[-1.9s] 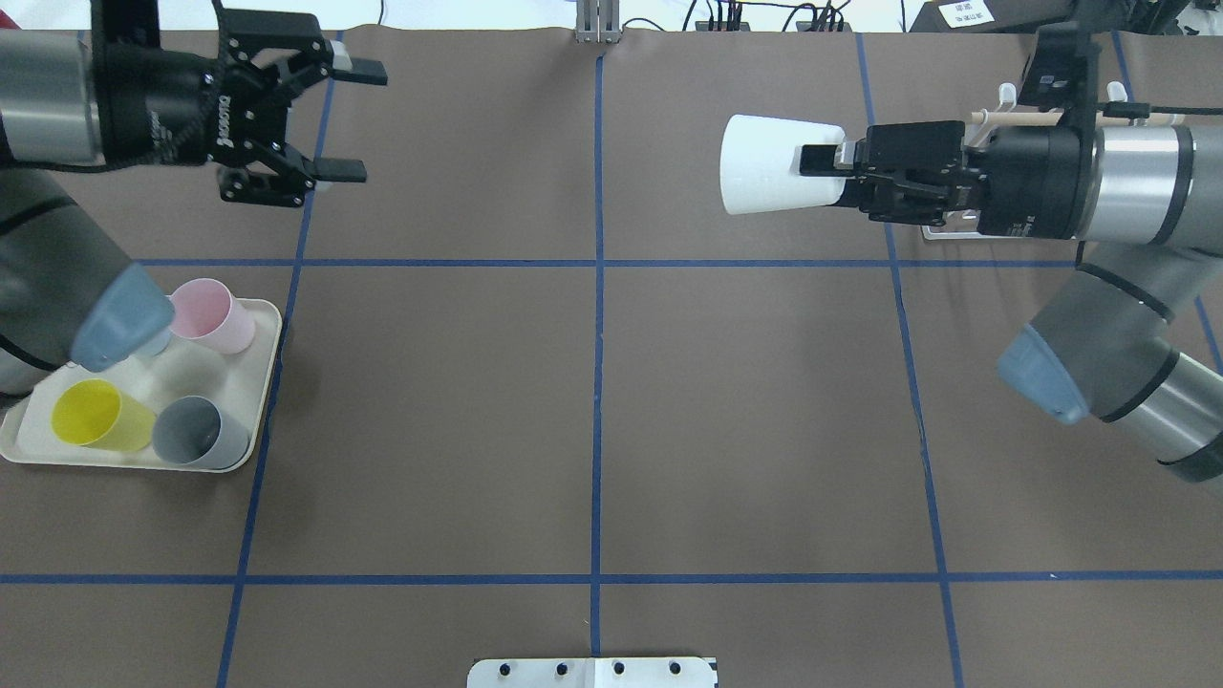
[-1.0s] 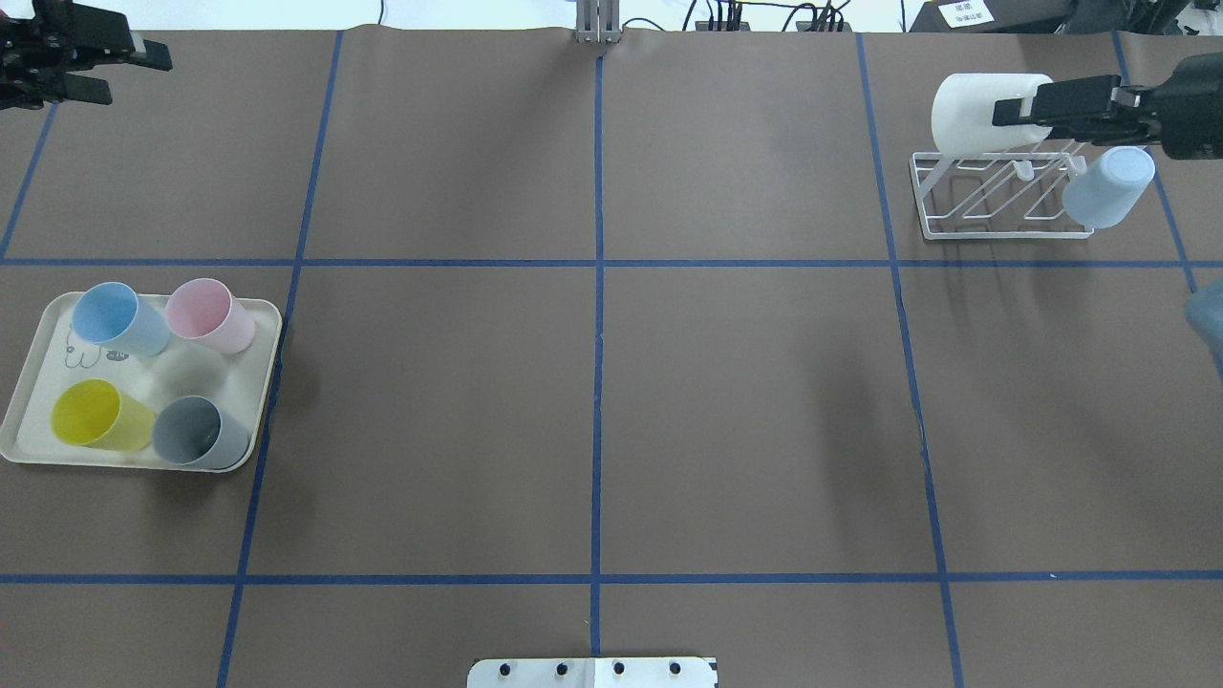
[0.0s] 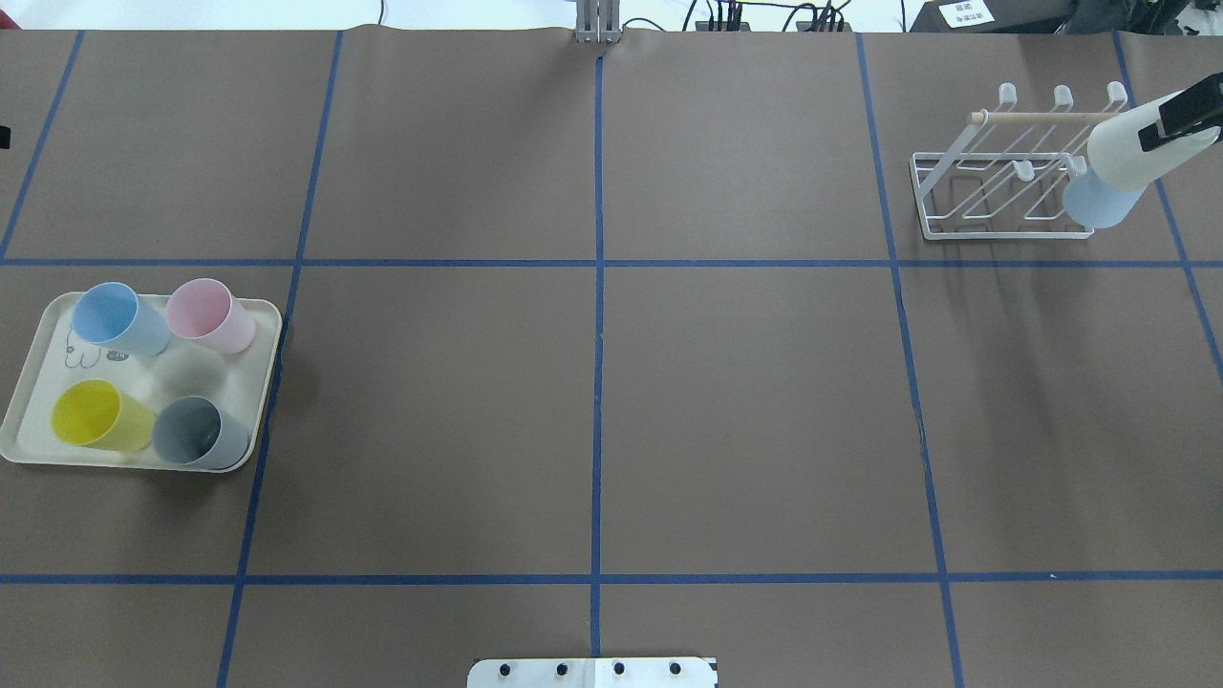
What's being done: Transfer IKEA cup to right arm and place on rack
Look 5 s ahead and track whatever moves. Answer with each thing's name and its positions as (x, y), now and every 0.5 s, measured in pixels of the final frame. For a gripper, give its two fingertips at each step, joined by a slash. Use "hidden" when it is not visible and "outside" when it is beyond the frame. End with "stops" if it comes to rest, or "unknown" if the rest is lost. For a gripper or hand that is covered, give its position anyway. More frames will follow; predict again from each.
white cup: (1149, 141) (1127, 144) (1105, 146) (1094, 150) (1087, 155) (1082, 159) (1082, 162) (1049, 189) stops
robot's left gripper: outside/(4, 139) outside outside outside outside outside outside/(3, 157) outside/(3, 157) outside outside outside/(27, 274)
robot's right gripper: (1143, 142)/(1197, 136) (1116, 136)/(1165, 132) (1098, 140)/(1146, 135) (1084, 141)/(1131, 136) (1079, 146)/(1126, 140) (1076, 153)/(1122, 148) (1075, 158)/(1121, 152) (1069, 153)/(1133, 144) (1088, 129)/(1154, 122) (1103, 125)/(1171, 118) (1106, 133)/(1174, 125)

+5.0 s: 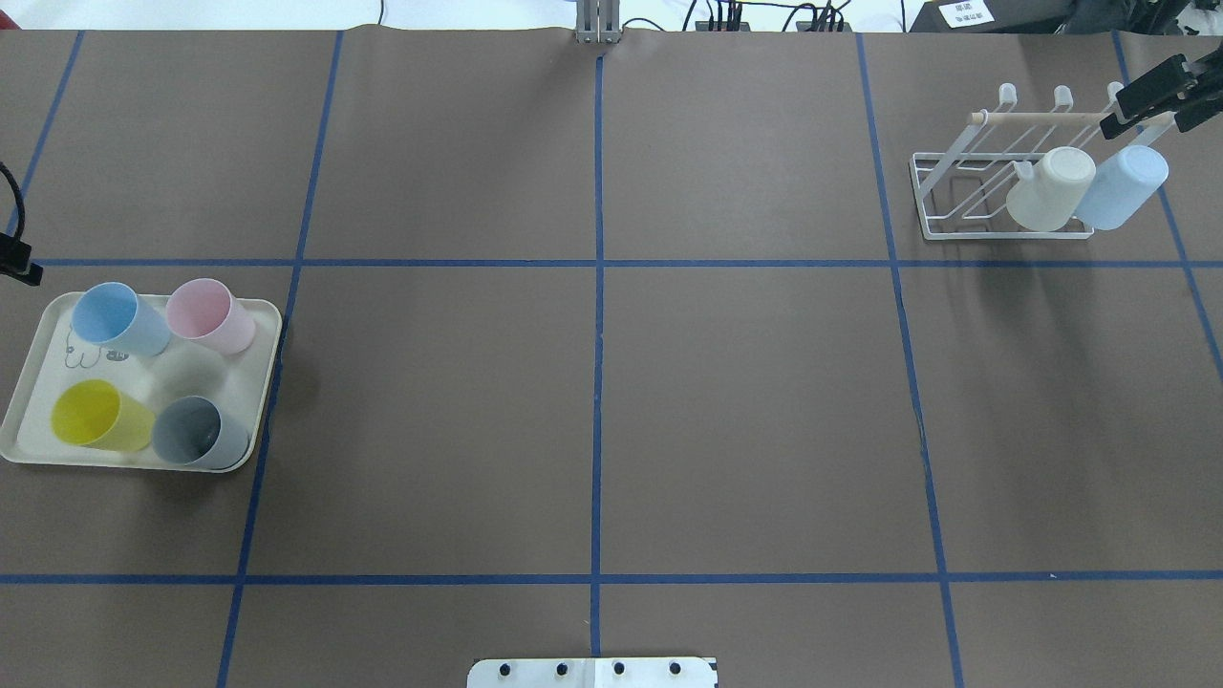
light blue cup: (120, 319) (120, 319) (120, 319) (120, 319) (121, 319) (125, 323) (110, 303) (76, 260) (185, 194) (344, 203) (485, 234)
robot's left gripper: outside/(32, 276) (10, 310)/(86, 312) (30, 307)/(102, 309) (46, 314)/(96, 315) (64, 320)/(96, 320) (92, 329)/(96, 329) (50, 319)/(52, 319) (17, 274)/(19, 273) (120, 196)/(122, 195) (319, 236)/(320, 235) (461, 272)/(462, 270)
robot's right gripper: (1105, 133)/(1174, 126) (1099, 144)/(1166, 136) (1094, 148)/(1161, 140) (1090, 150)/(1156, 142) (1083, 149)/(1150, 142) (1081, 152)/(1149, 146) (1081, 153)/(1149, 145) (1069, 144)/(1138, 137) (997, 138)/(1065, 141) (906, 136)/(963, 161) (846, 165)/(893, 195)

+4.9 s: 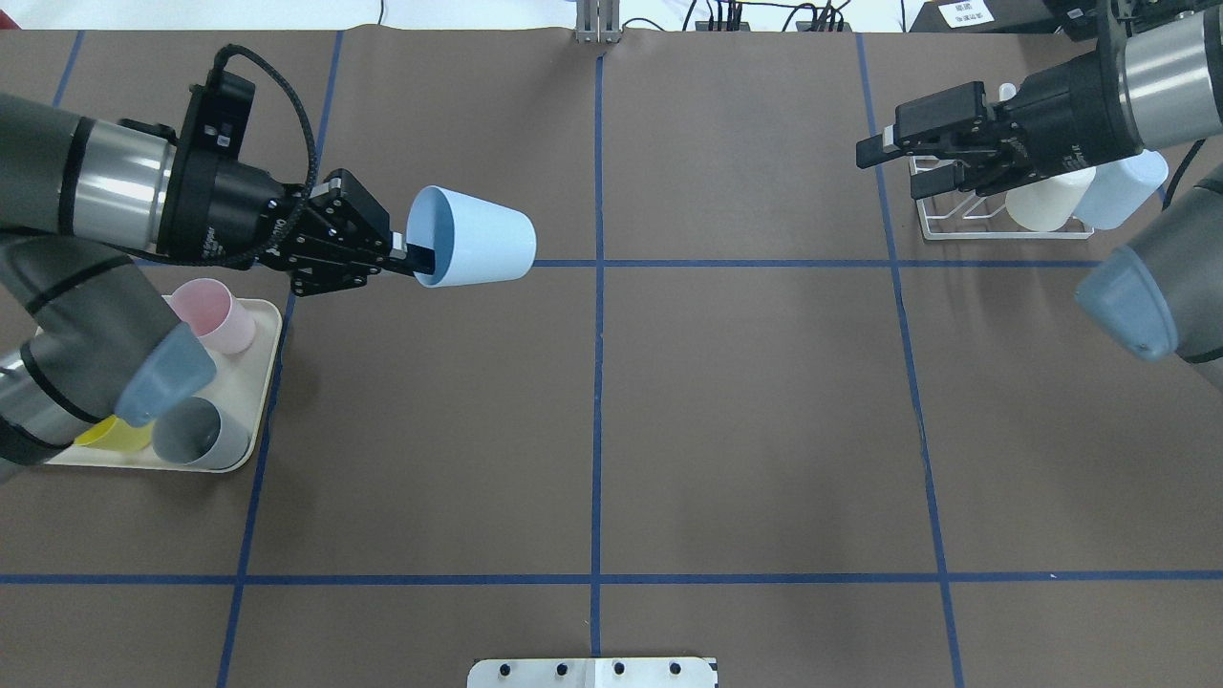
light blue cup: (470, 237) (530, 227) (546, 227) (554, 248) (561, 269) (571, 279) (585, 277) (590, 275) (587, 277) (592, 273) (641, 234)
robot's left gripper: (432, 265)/(432, 263) (499, 267)/(499, 265) (512, 274)/(512, 272) (514, 325)/(514, 322) (522, 330)/(522, 327) (532, 336)/(532, 333) (548, 332)/(548, 330) (554, 332)/(553, 329) (557, 339)/(556, 330) (541, 366)/(531, 288) (431, 314)/(406, 196)
robot's right gripper: (860, 159)/(909, 187) (801, 170)/(837, 214) (712, 200)/(725, 260) (650, 212)/(659, 273) (635, 228)/(639, 289) (629, 231)/(622, 298) (628, 228)/(619, 297) (625, 231)/(616, 295) (622, 237)/(613, 286) (626, 236)/(617, 285) (663, 209)/(652, 258)

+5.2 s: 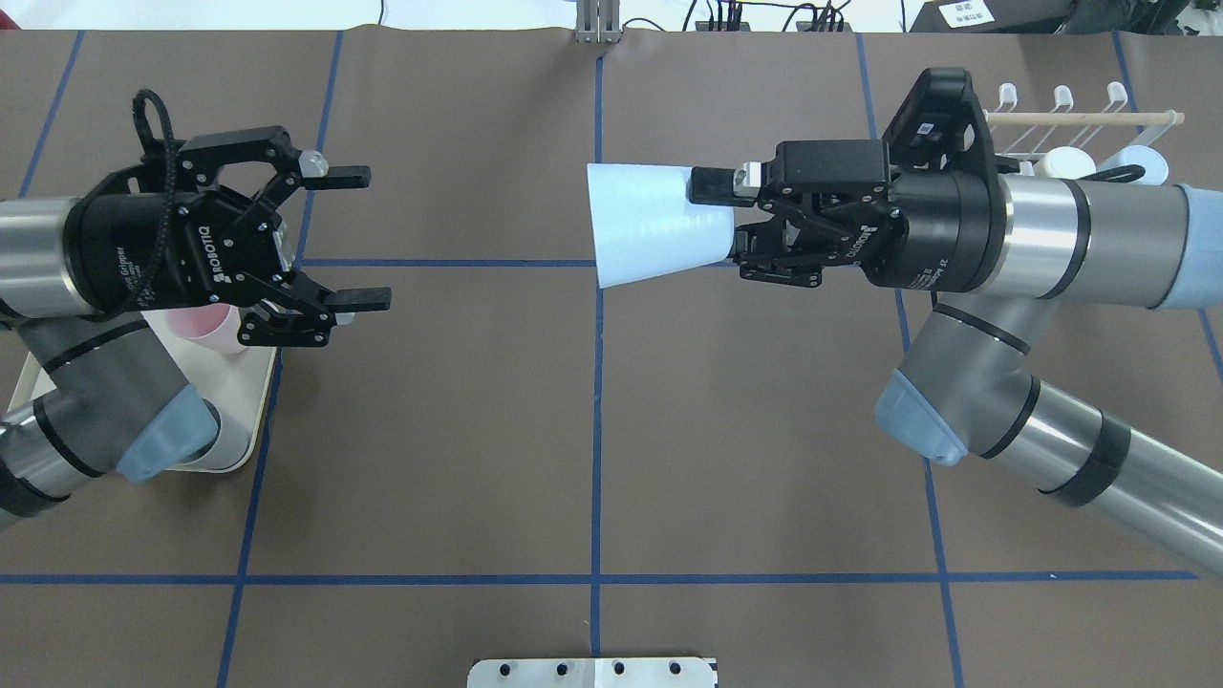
light blue cup: (657, 222) (755, 169) (895, 92) (996, 66) (1032, 115) (1060, 174) (1050, 172) (1039, 163) (1029, 155) (1025, 157) (1010, 180)
robot's left gripper: (391, 290)/(369, 181) (273, 213)/(286, 142) (116, 135)/(151, 81) (52, 123)/(100, 79) outside/(55, 94) outside/(25, 116) outside/(20, 122) stops
robot's right gripper: (689, 189)/(681, 236) (771, 142)/(781, 176) (921, 51)/(942, 87) (1002, 28)/(1037, 61) (1031, 101)/(1085, 110) (1049, 158)/(1106, 156) (1033, 154)/(1088, 153) (1024, 145)/(1078, 141) (1013, 138)/(1066, 133) (1009, 140)/(1060, 136) (1000, 151)/(1052, 147)

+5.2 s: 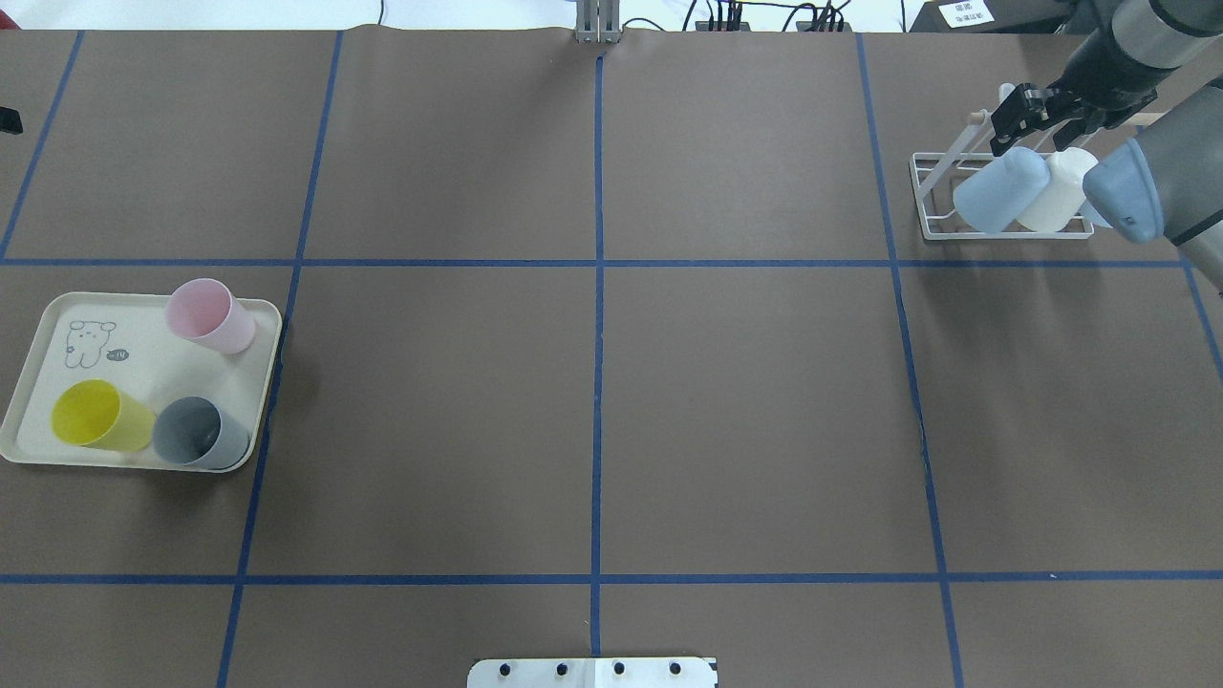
yellow cup: (103, 417) (103, 417) (103, 417) (103, 417) (103, 417) (103, 417) (106, 418) (132, 388) (196, 311) (259, 234) (405, 200)
robot's left gripper: outside/(16, 125) outside/(10, 157) outside/(20, 308) outside/(27, 397) outside/(69, 414) (29, 422)/(89, 415) (65, 422)/(79, 421) (59, 417)/(61, 417) (33, 354)/(35, 354) (157, 247)/(159, 246) (380, 230)/(381, 228)
robot's right gripper: (996, 152)/(1052, 146) (1001, 131)/(1069, 127) (1011, 119)/(1080, 118) (1011, 118)/(1080, 117) (1011, 121)/(1080, 120) (1014, 124)/(1083, 123) (1014, 123)/(1084, 124) (1014, 124)/(1084, 125) (1003, 118)/(1074, 123) (946, 147)/(1020, 161) (866, 144)/(929, 179)

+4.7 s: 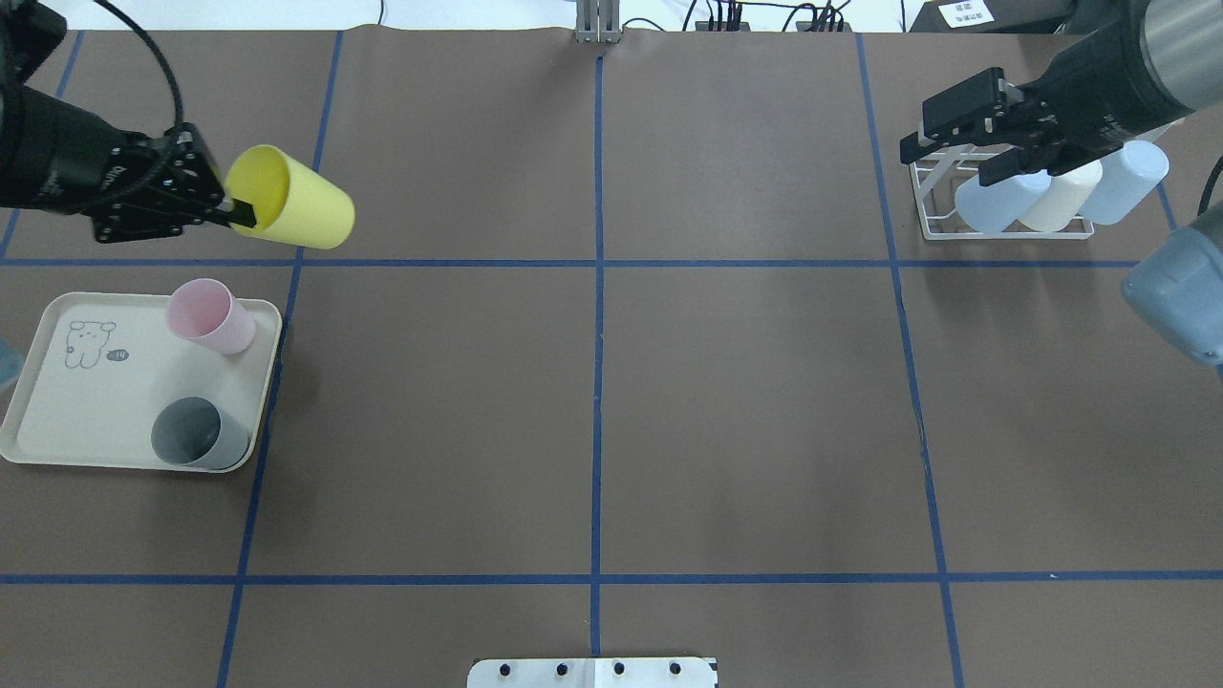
yellow cup: (289, 199) (490, 203) (588, 222) (604, 229) (621, 240) (637, 250) (644, 247) (647, 243) (642, 241) (651, 224) (663, 199)
robot's left gripper: (255, 222)/(257, 221) (466, 230)/(467, 228) (550, 263)/(550, 260) (565, 281)/(565, 278) (588, 302)/(588, 299) (598, 306)/(598, 303) (606, 303)/(606, 299) (611, 296)/(611, 293) (608, 318)/(607, 272) (552, 321)/(542, 201) (425, 243)/(431, 152)
robot's right gripper: (906, 156)/(977, 176) (843, 138)/(894, 184) (805, 142)/(824, 206) (742, 167)/(735, 246) (689, 184)/(683, 265) (682, 197)/(670, 277) (682, 196)/(669, 275) (678, 198)/(665, 271) (675, 206)/(663, 264) (681, 203)/(668, 260) (689, 174)/(686, 225)

